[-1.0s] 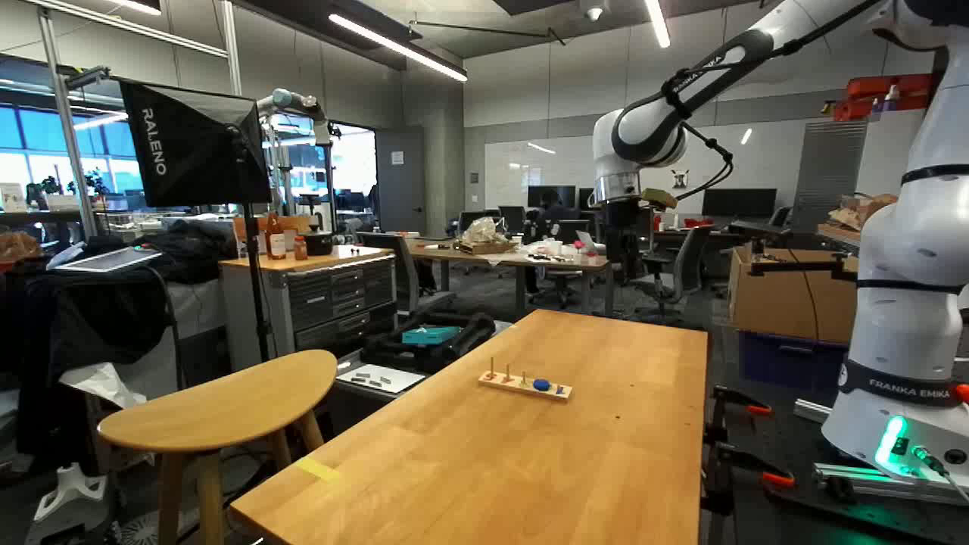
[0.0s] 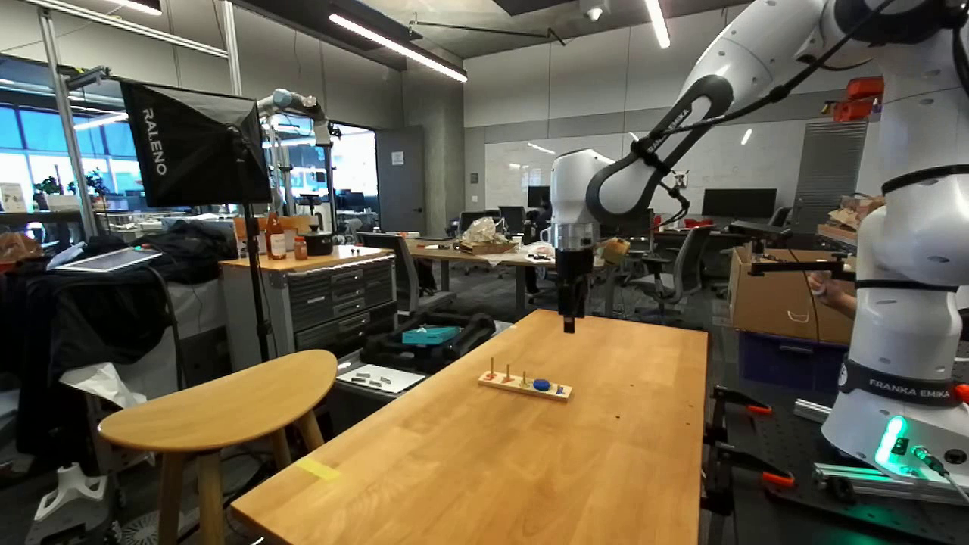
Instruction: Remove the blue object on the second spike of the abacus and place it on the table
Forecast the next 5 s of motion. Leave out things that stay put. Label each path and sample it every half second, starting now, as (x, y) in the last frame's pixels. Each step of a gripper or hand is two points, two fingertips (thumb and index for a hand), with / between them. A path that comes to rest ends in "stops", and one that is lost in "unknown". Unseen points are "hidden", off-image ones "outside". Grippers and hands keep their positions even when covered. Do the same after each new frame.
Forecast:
human hand: (818, 283)/(810, 289) (807, 288)/(798, 296) stops
gripper: (580, 316)/(571, 331) (550, 345)/(539, 362) (543, 361)/(530, 378) (548, 375)/(535, 392) (542, 383)/(535, 393) stops

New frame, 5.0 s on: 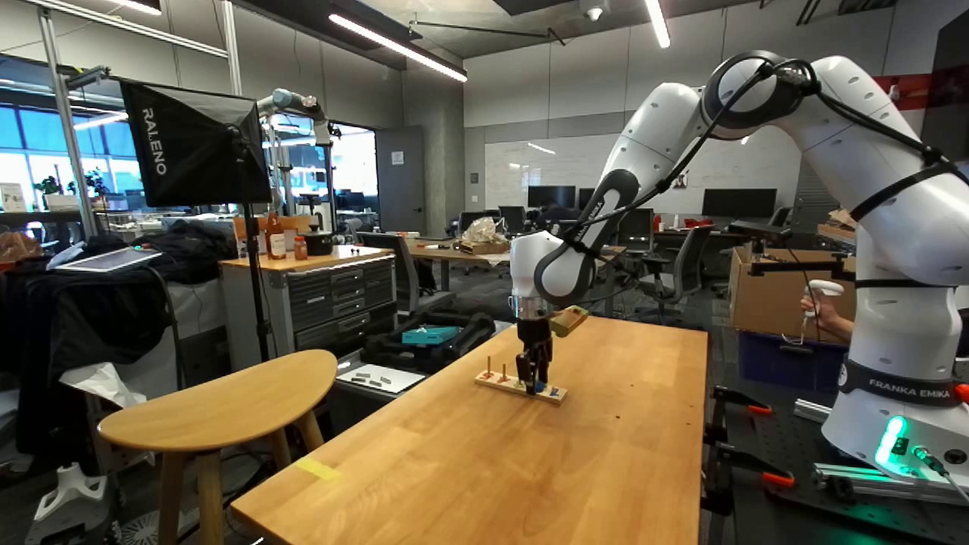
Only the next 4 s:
blue ring: (536, 386) (536, 386) (535, 386) (533, 386) (535, 374) (537, 359) (546, 366) (553, 375) (553, 375)
human hand: (810, 295)/(801, 303) (811, 292)/(802, 300) (810, 297)/(801, 304) (815, 287)/(806, 294) (821, 294)/(812, 301) (828, 306)/(819, 313) (836, 293)/(827, 300) (842, 279)/(833, 286) outside
gripper: (542, 383)/(532, 394) (545, 378)/(530, 394) (542, 385)/(533, 394) (540, 385)/(533, 392) (532, 377)/(525, 384) (534, 351)/(526, 357) (558, 363)/(550, 369) (550, 348)/(535, 362) (554, 292)/(541, 303)

